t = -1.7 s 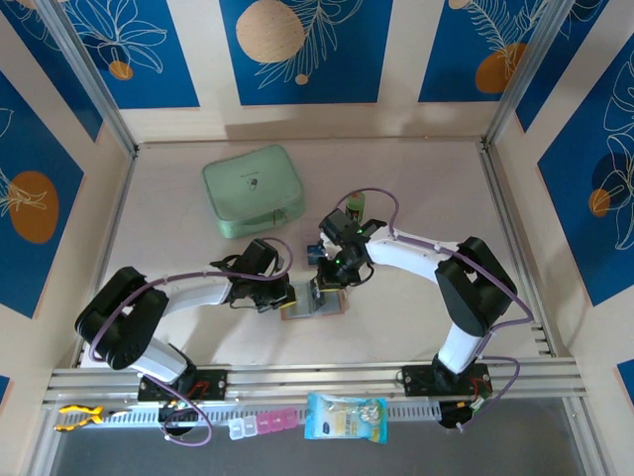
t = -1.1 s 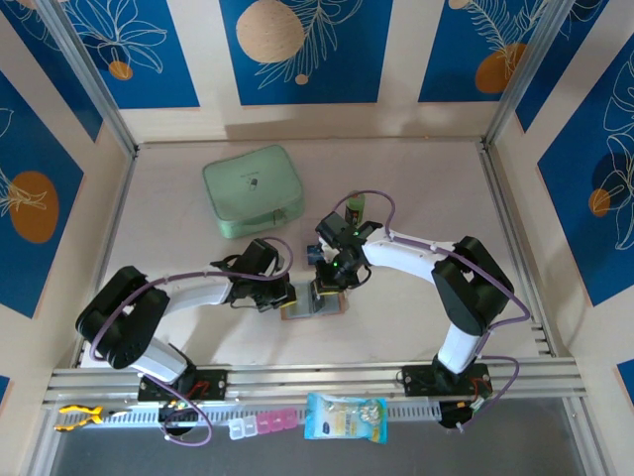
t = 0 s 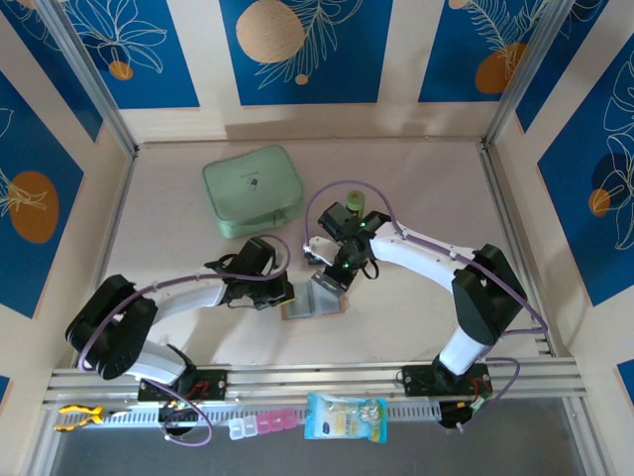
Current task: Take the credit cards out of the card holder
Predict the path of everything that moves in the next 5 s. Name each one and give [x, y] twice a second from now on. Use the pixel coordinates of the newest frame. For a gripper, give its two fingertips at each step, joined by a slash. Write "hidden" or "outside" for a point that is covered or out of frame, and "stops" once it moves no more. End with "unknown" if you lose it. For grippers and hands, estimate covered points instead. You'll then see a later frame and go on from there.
black credit card: [328, 284] [325, 250] [322, 216] [320, 219] [318, 224] stops
robot's left gripper: [294, 292]/[294, 292] [292, 288]/[292, 288] [290, 288]/[290, 288] [286, 288]/[287, 288] [285, 288]/[285, 288] [284, 289]/[284, 289] [283, 290]/[284, 290] [283, 290]/[284, 290] [283, 293]/[283, 293] stops
robot's right gripper: [340, 269]/[340, 269] [339, 237]/[339, 237] [339, 206]/[340, 205] [338, 210]/[338, 210] [340, 205]/[341, 199] [334, 199]/[336, 192] [331, 206]/[333, 198] [331, 200]/[334, 193] [324, 226]/[328, 221] [316, 247]/[321, 245] [313, 265]/[319, 264]

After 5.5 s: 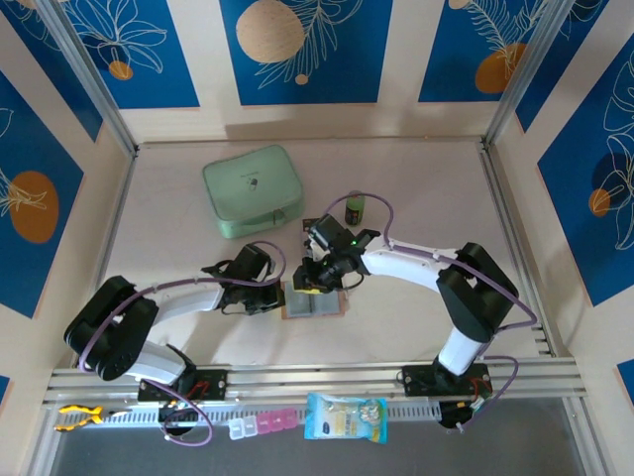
robot's left gripper: [284, 297]/[284, 297] [284, 297]/[284, 297] [284, 297]/[284, 297] [284, 297]/[284, 297] [282, 298]/[282, 298] [288, 285]/[293, 283] [294, 288]/[301, 285] [297, 290]/[304, 287] [304, 286]/[309, 283] [314, 280]/[317, 279] [325, 280]/[331, 277]
robot's right gripper: [303, 275]/[311, 277] [303, 284]/[312, 285] [305, 286]/[314, 288] [310, 286]/[319, 287] [315, 287]/[322, 289] [318, 289]/[322, 290] [319, 289]/[323, 290] [320, 289]/[323, 290] [320, 281]/[325, 282] [336, 266]/[341, 268] [342, 265]/[347, 267]

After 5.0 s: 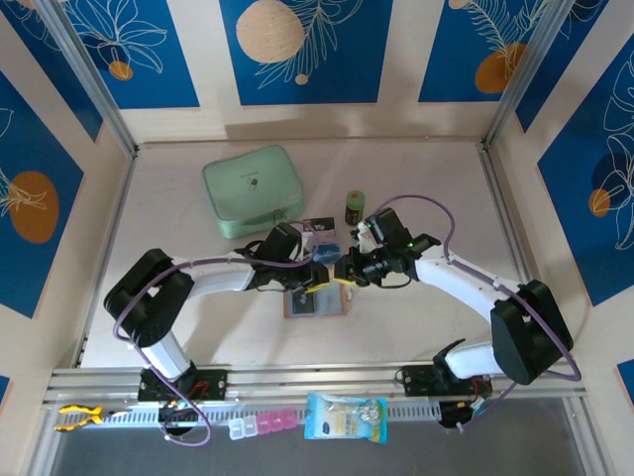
robot's left gripper: [325, 280]/[331, 277] [327, 279]/[334, 275] [327, 280]/[336, 275] [326, 283]/[335, 278] [312, 278]/[319, 274] [297, 286]/[301, 284] [295, 292]/[297, 291] stops
robot's right gripper: [342, 265]/[347, 267] [343, 267]/[349, 269] [342, 269]/[348, 271] [342, 269]/[348, 271] [334, 277]/[339, 279] [318, 280]/[323, 282] [314, 288]/[320, 289] stops

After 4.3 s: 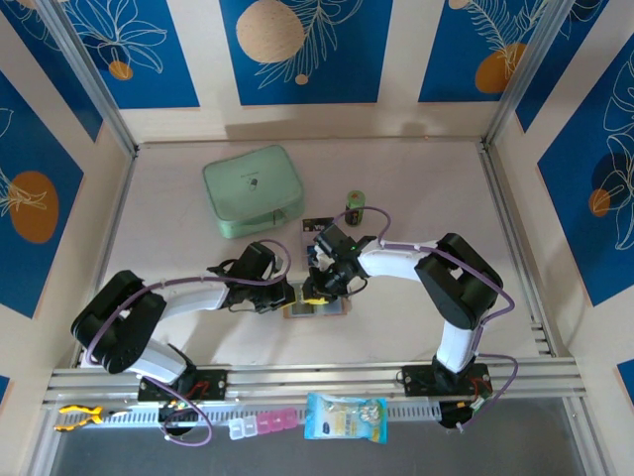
robot's right gripper: [312, 289]/[318, 290] [311, 288]/[319, 289] [314, 288]/[322, 289] [314, 287]/[321, 288] [313, 286]/[320, 287] [317, 286]/[325, 286] [320, 284]/[327, 284] [320, 278]/[328, 278] [322, 278]/[329, 279] [321, 281]/[328, 282] [322, 284]/[329, 285]

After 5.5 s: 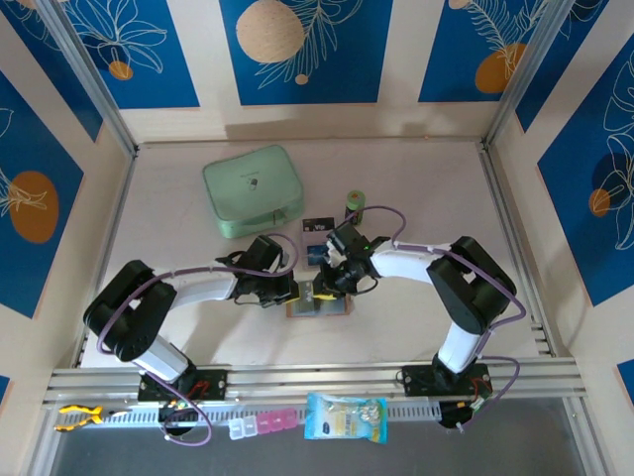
black credit card: [306, 297] [307, 296] [309, 295] [313, 295] [317, 295] [320, 295] [319, 296] [321, 291] [329, 272] [333, 243] [327, 222]
robot's left gripper: [299, 291]/[299, 291] [299, 291]/[299, 291] [298, 292]/[298, 292] [296, 293]/[296, 293] [296, 293]/[296, 293] [295, 293]/[295, 293] [295, 293]/[295, 293] [295, 293]/[295, 293] [294, 293]/[294, 293] [290, 289]/[291, 289] [279, 285]/[280, 285]
robot's right gripper: [322, 284]/[326, 285] [322, 283]/[325, 284] [330, 281]/[331, 281] [337, 278]/[338, 278] [330, 277]/[330, 277] [334, 277]/[334, 277] [329, 279]/[331, 279] [330, 278]/[331, 278] [343, 254]/[344, 253] [349, 233]/[349, 233] [345, 209]/[345, 209]

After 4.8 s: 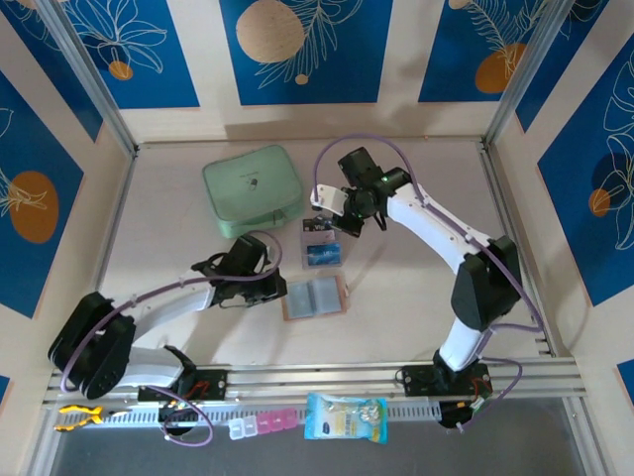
black credit card: [331, 224] [322, 218] [320, 221] stops
robot's left gripper: [285, 286]/[286, 285] [274, 285]/[275, 285] [272, 284]/[273, 284] [273, 284]/[274, 283] [283, 284]/[283, 284] [290, 290]/[290, 290] [285, 294]/[285, 294] [288, 291]/[288, 291] [287, 290]/[287, 290] [287, 295]/[287, 295] [287, 295]/[287, 295]
robot's right gripper: [348, 212]/[348, 211] [341, 207]/[341, 207] [340, 209]/[340, 209] [338, 206]/[339, 201] [334, 207]/[336, 204] [326, 236]/[328, 235] [320, 255]/[323, 254] [317, 263]/[320, 262] [314, 273]/[318, 273] [308, 279]/[316, 281] [306, 286]/[314, 287]

